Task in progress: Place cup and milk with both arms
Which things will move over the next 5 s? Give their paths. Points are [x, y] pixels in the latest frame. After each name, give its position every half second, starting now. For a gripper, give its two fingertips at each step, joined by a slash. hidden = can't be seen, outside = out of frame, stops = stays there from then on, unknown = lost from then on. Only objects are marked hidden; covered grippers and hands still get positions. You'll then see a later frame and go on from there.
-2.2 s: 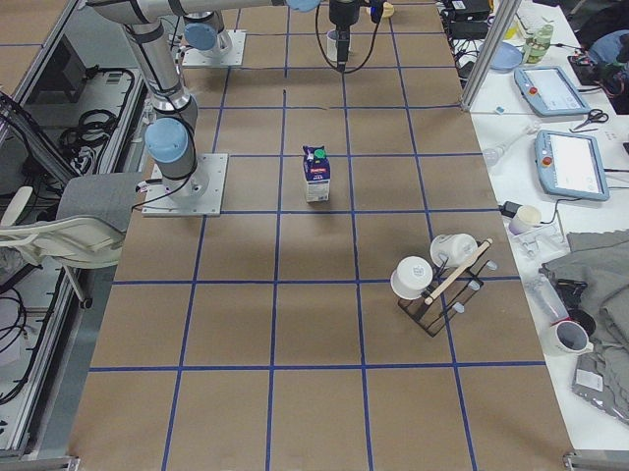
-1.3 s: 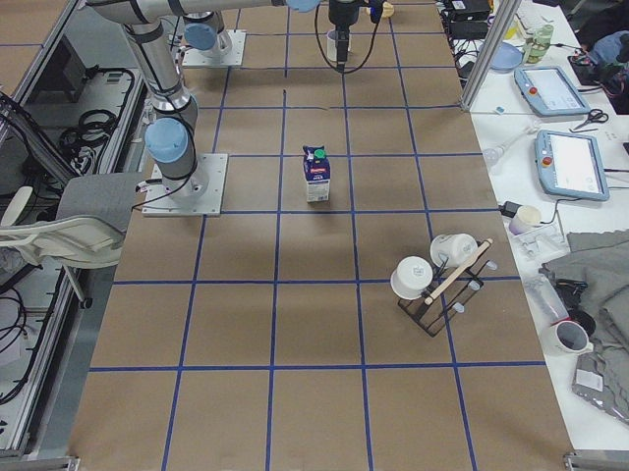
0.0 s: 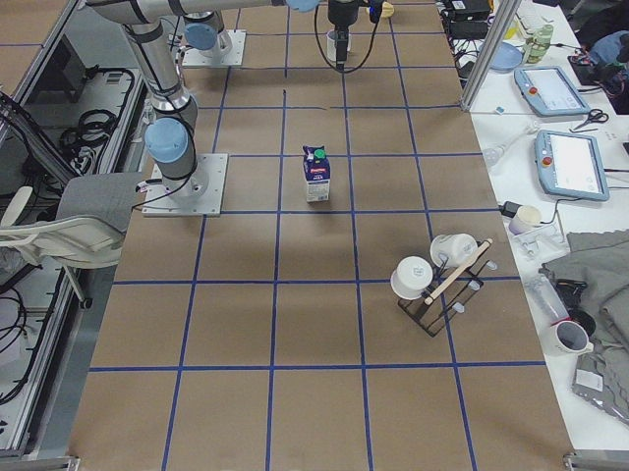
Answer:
white cup: [338, 45] [338, 45] [338, 45] [338, 45] [338, 45] [338, 45] [338, 45] [338, 45] [336, 59] [332, 72] [325, 84]
robot's left gripper: outside outside outside outside outside/[337, 9] [334, 21]/[335, 32] [333, 30]/[334, 39] [335, 39]/[335, 41] [336, 43]/[336, 44] [327, 65]/[327, 65] [321, 74]/[321, 75]

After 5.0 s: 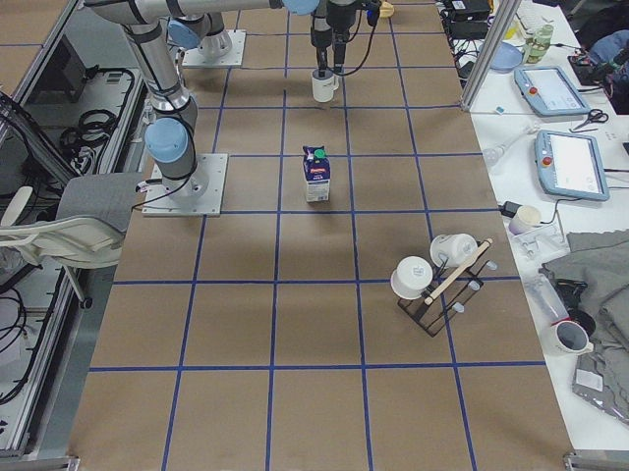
blue and white milk carton: [316, 175] [316, 175] [316, 175] [316, 175] [316, 175] [316, 175] [327, 165] [338, 155] [338, 133] [334, 108] [332, 108]
robot's left gripper: [321, 75]/[321, 76] [323, 82]/[324, 84] [329, 73]/[331, 81] [341, 31]/[342, 42] outside outside stops
robot's right gripper: [337, 53]/[338, 72] [337, 53]/[338, 72] [340, 61]/[342, 80] [338, 97]/[340, 118] [322, 132]/[325, 155] [314, 145]/[316, 167] [316, 155]/[316, 165] [330, 140]/[331, 149] [341, 102]/[342, 111] [332, 86]/[331, 94] [327, 86]/[327, 94]

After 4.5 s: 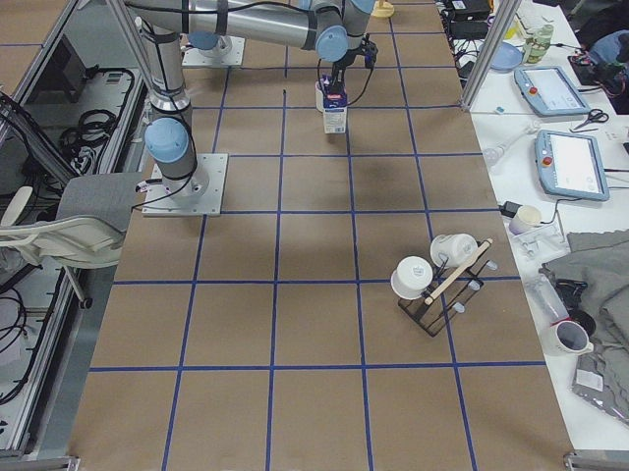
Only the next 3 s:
robot's right gripper: [332, 86]/[332, 95] [327, 86]/[327, 94] [327, 86]/[327, 96] [336, 73]/[336, 91] [351, 55]/[353, 73] [339, 51]/[342, 69] [338, 55]/[341, 73]

